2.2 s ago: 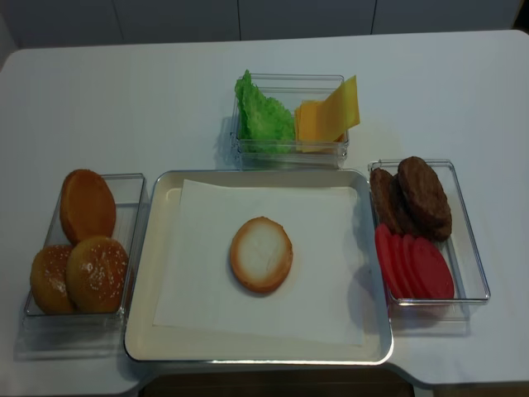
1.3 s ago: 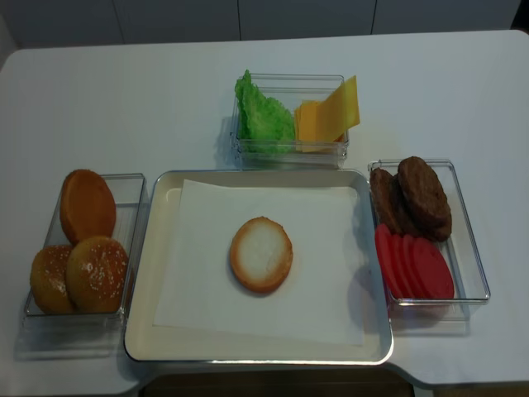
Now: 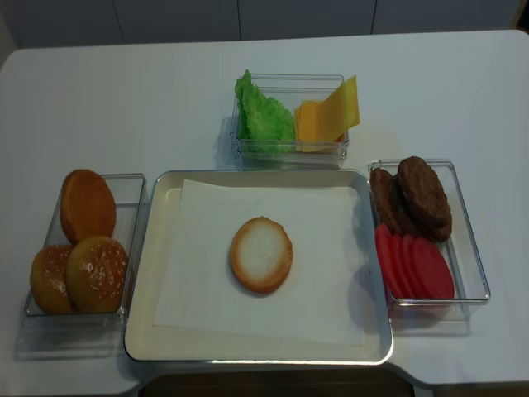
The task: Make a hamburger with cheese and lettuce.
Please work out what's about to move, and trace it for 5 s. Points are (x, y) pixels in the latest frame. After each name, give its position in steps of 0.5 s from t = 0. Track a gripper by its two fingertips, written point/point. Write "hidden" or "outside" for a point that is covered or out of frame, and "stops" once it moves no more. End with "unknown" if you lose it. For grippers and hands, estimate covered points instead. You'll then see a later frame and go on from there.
black robot gripper: outside outside outside (474, 366)/(517, 342) (438, 282)/(475, 258) (406, 204)/(442, 191) (367, 145)/(403, 142) (294, 111)/(333, 111) (255, 71)/(290, 74) (248, 80)/(281, 81) (243, 86)/(275, 88)

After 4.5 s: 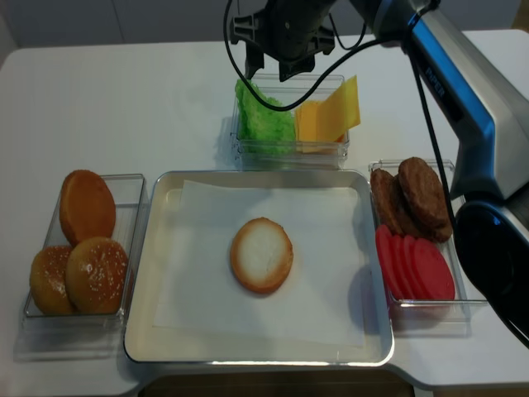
green lettuce leaf: (257, 112) (257, 112) (257, 112) (257, 112) (257, 112) (257, 112) (255, 112) (255, 114) (260, 108) (265, 100) (275, 85)
black robot gripper: (248, 79)/(281, 81) (244, 86)/(276, 88) (239, 92)/(270, 95) (236, 97)/(266, 100) (237, 97)/(266, 100) (243, 100)/(262, 101) (249, 101)/(256, 102) (252, 109)/(257, 110) (257, 100)/(262, 100) (262, 86)/(267, 86) (270, 67)/(275, 68)

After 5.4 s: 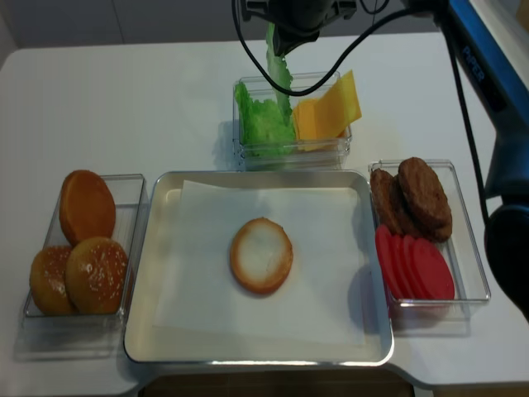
green lettuce leaf: (279, 73) (272, 66) (283, 119) (295, 173) (293, 203) (275, 228) (273, 229) (268, 233) (258, 246) (245, 263) (243, 265)
black robot gripper: (275, 55)/(280, 56) (271, 46)/(276, 47) (282, 100)/(287, 100) (293, 154)/(298, 154) (290, 185)/(295, 185) (270, 208)/(275, 208) (263, 204)/(268, 204) (260, 211)/(265, 211) (258, 216)/(267, 215) (256, 220)/(272, 216) (257, 220)/(275, 214)

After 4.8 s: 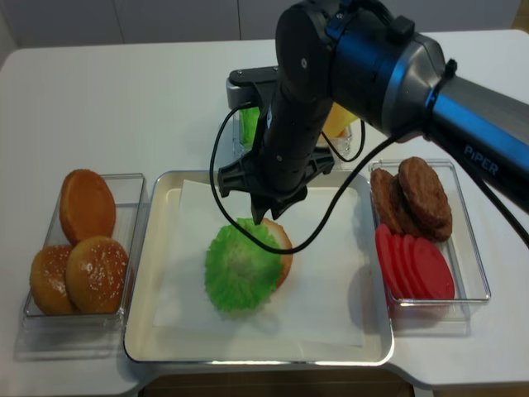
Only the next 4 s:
black robot gripper: (256, 224)/(274, 219) (260, 210)/(278, 205) (302, 196)/(322, 191) (345, 182)/(366, 178) (437, 255)/(455, 251) (513, 332)/(527, 329) outside outside outside

